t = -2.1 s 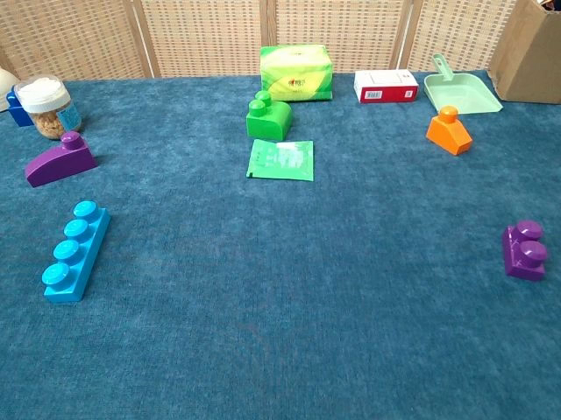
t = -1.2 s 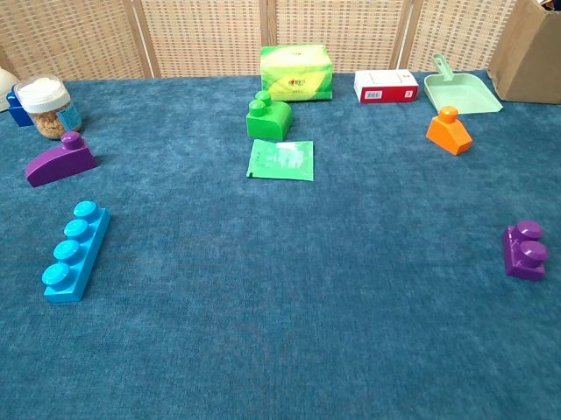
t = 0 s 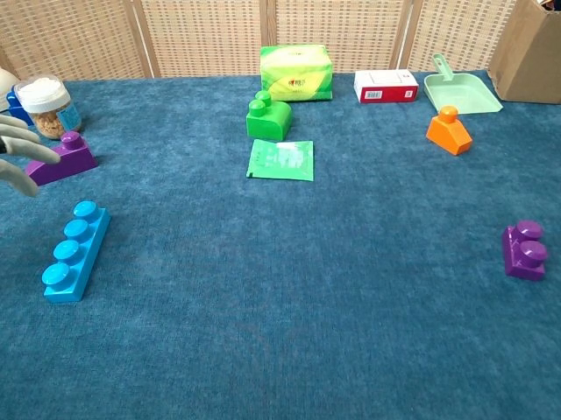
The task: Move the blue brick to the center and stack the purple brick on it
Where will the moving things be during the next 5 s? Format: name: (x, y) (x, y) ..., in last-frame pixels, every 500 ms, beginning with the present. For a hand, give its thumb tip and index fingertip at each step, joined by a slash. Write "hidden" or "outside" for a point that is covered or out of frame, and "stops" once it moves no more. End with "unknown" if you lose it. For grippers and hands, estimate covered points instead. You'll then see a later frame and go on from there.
light blue four-stud brick: (77, 252) (77, 252) (77, 252) (77, 252) (82, 251) (92, 245) (112, 221) (169, 203) (249, 208) (313, 220) (346, 228)
left robot hand: (0, 238)/(34, 192) (1, 251)/(78, 207) (22, 258)/(100, 220) (43, 261)/(114, 232) (60, 261)/(111, 240) (70, 254)/(101, 238) (87, 228)/(120, 215) (146, 207)/(179, 198) (230, 212)/(263, 203) (296, 223)/(328, 216) (328, 226)/(377, 219)

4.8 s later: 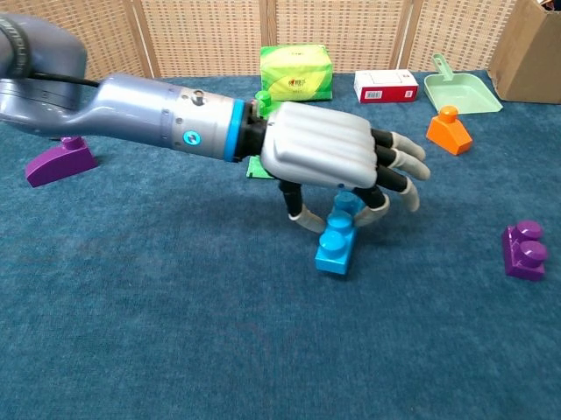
light blue four-stud brick: (341, 227) (352, 230) (359, 232) stops
left robot hand: (324, 228)/(356, 223) (334, 223)/(408, 213) (338, 194)/(439, 170) (282, 135)/(379, 83) (111, 89)/(204, 20) outside outside outside outside outside outside
right robot hand: outside outside outside outside outside outside (559, 153)/(556, 108) (559, 201)/(526, 161) (559, 230)/(505, 195) (559, 246)/(497, 215) (559, 255)/(509, 230)

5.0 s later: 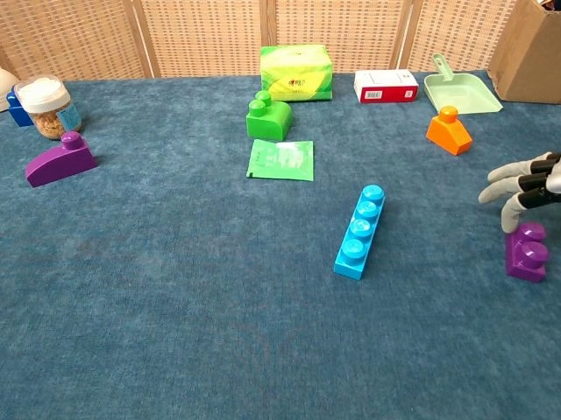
purple two-stud brick: (527, 253) (552, 270) (543, 249) (497, 232) (446, 221) (396, 227) (371, 227) (361, 231) (358, 232) (356, 237) (355, 239)
right robot hand: (559, 255)/(509, 230) (559, 268)/(541, 252) (559, 247)/(533, 230) (519, 232)/(485, 213) (468, 222)/(433, 203) (417, 227)/(383, 209) (392, 227)/(359, 211) (382, 231)/(350, 215) (378, 233)/(347, 217) (377, 237)/(346, 222) (376, 239)/(345, 223)

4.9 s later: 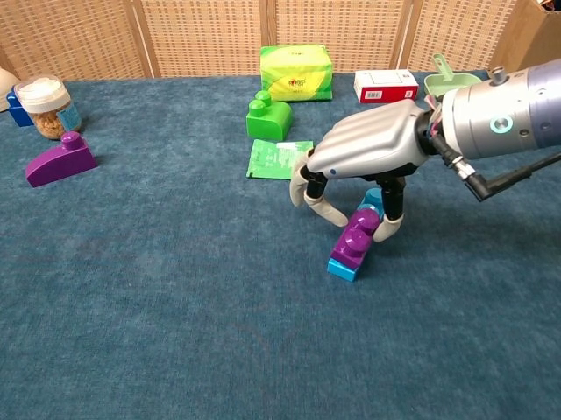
right robot hand: (376, 239)/(345, 223) (376, 240)/(345, 224) (381, 236)/(313, 214) (382, 220)/(307, 186) (367, 216)/(293, 160) (334, 220)/(277, 148) (319, 229)/(276, 157) (314, 258)/(265, 172) (304, 272)/(250, 186) (297, 283)/(244, 196) (298, 301)/(244, 215)

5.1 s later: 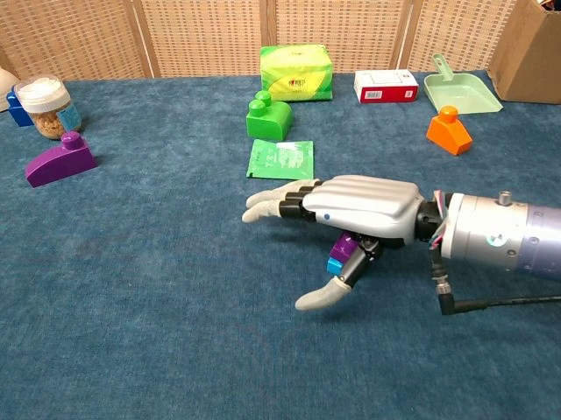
right robot hand: (298, 305)/(245, 219) (284, 300)/(235, 216) (276, 296)/(228, 212) (274, 292)/(224, 204) (270, 308)/(220, 216) (267, 320)/(220, 229) (271, 303)/(226, 212) (315, 211)/(278, 116) (400, 134)/(369, 39) (486, 102)/(460, 9) outside

